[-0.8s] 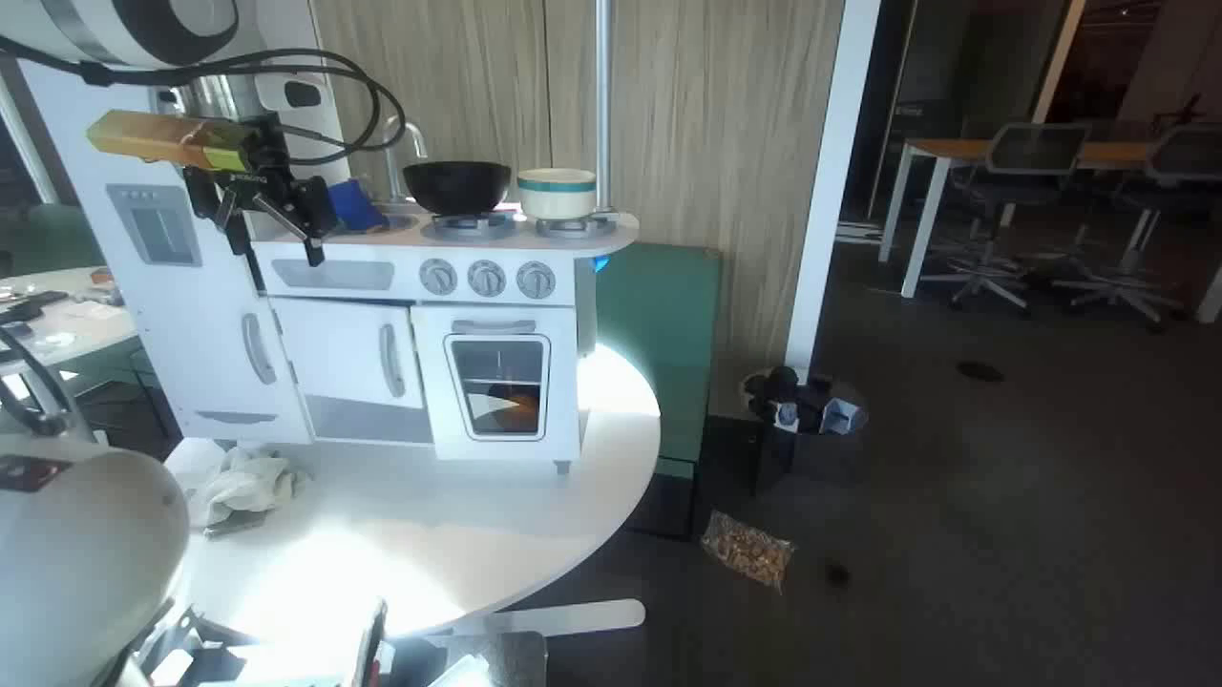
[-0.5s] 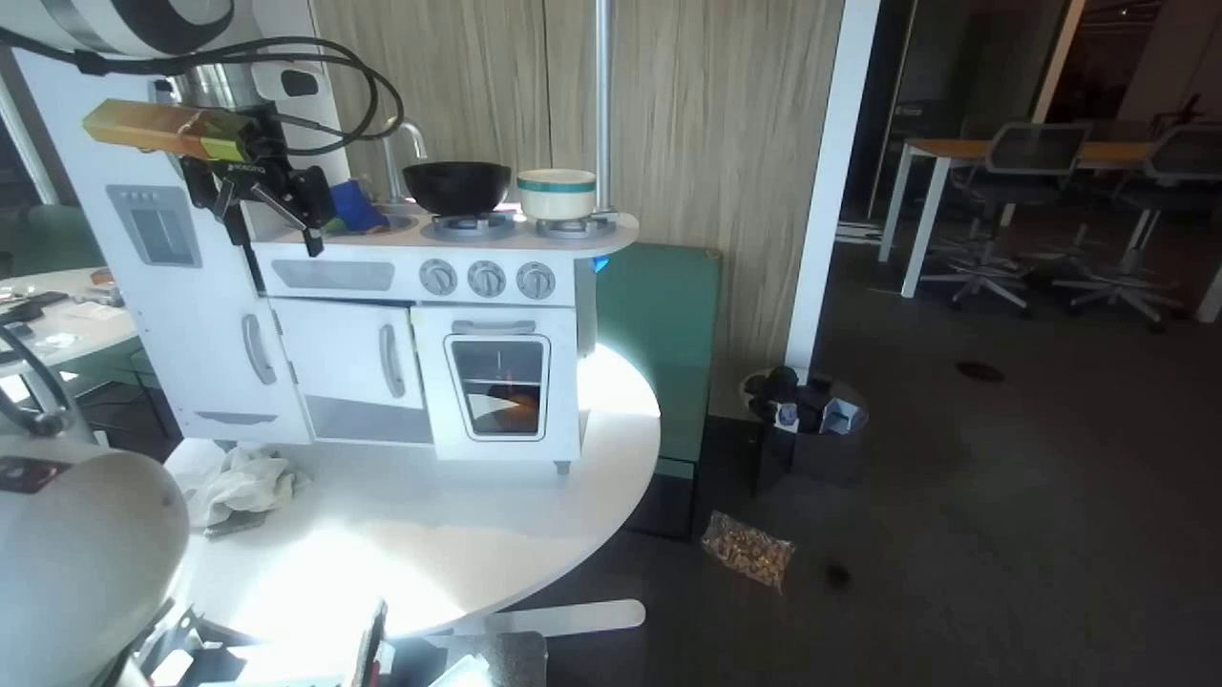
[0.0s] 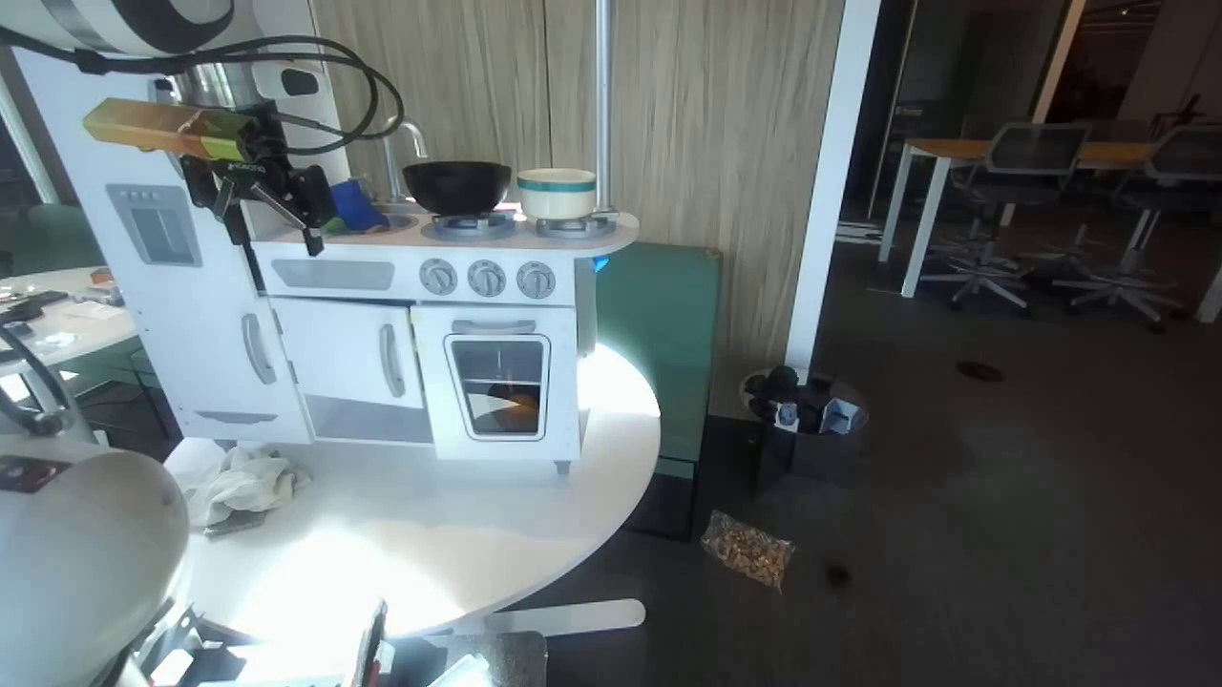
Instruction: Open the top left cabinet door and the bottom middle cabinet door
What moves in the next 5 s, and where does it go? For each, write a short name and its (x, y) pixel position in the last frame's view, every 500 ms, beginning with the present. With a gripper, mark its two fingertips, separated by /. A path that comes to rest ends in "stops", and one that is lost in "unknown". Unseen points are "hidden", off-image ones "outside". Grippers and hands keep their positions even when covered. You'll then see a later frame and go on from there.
white cabinet door with ice dispenser: (145, 153) (145, 153) (142, 153) (136, 153) (126, 155) (110, 159) (67, 170) (25, 179) (11, 177) stops
gripper: (318, 254)/(248, 245) (315, 258)/(242, 252) (263, 220)/(184, 228) (205, 175)/(128, 191) (194, 147)/(125, 172) (136, 160)/(49, 181) (41, 180)/outside (13, 180)/outside (9, 198)/outside (43, 190)/outside (275, 247)/(196, 249)

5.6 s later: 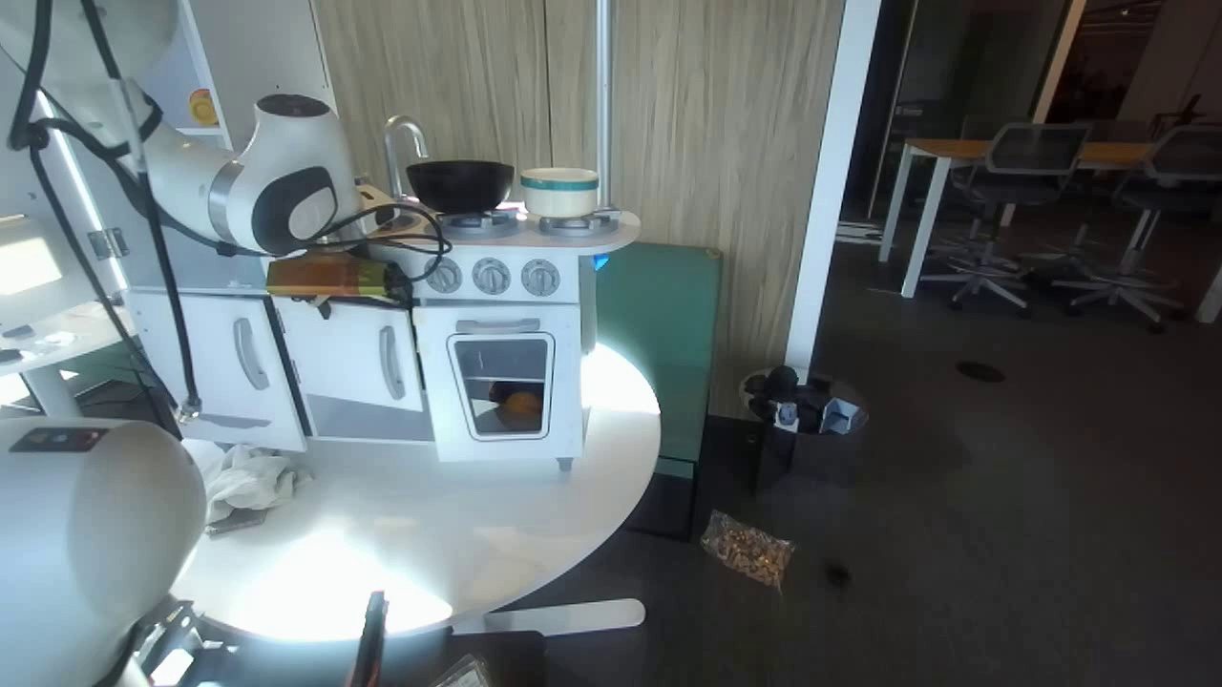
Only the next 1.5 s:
small white cabinet door with grey handle: (349, 353) (346, 355) (279, 385) (220, 387)
gripper: (389, 319)/(331, 320) (380, 317)/(321, 320) (275, 314)/(205, 307) (233, 323)/(156, 325)

